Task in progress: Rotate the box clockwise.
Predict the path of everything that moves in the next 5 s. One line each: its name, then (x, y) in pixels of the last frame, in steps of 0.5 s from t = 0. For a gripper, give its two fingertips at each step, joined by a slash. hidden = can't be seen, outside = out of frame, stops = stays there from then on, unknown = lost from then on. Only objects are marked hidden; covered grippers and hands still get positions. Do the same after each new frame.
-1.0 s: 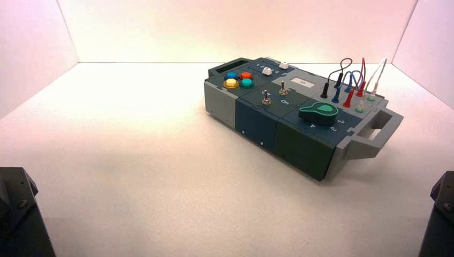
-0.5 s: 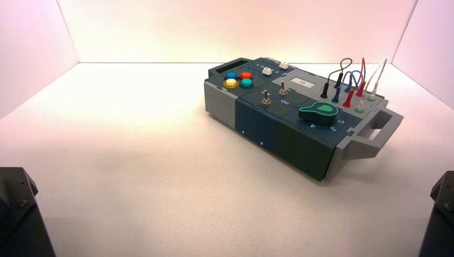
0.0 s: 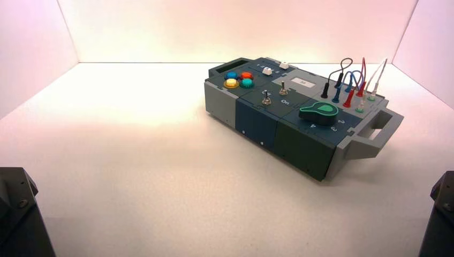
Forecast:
robot's left gripper: outside outside outside (226, 7)/(227, 7) (236, 18)/(236, 18) (248, 29)/(248, 29) (248, 31)/(248, 31) (245, 17)/(245, 17) (245, 6)/(245, 6) outside outside
robot's right gripper: outside outside outside (430, 16)/(430, 16) (439, 5)/(439, 5) (442, 30)/(442, 30) (425, 48)/(425, 48) (427, 44)/(427, 44) (407, 70)/(407, 70) (399, 86)/(399, 86) (387, 93)/(387, 93)

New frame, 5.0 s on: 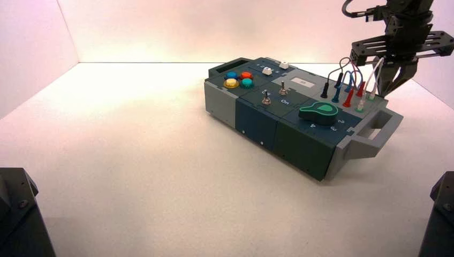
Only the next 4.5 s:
grey and blue control box: (296, 114) (294, 114) (282, 116) (271, 117) (259, 119) (248, 120) (237, 122) (226, 123) (220, 123) (216, 124)
robot's right gripper: (387, 93)/(387, 93) (384, 100)/(384, 100) (370, 111)/(370, 111) (353, 116)/(353, 116) (338, 124)/(338, 124) (322, 127)/(322, 127) (311, 131)/(311, 131) (295, 133)/(295, 133) (286, 132)/(287, 132) (303, 91)/(303, 91)

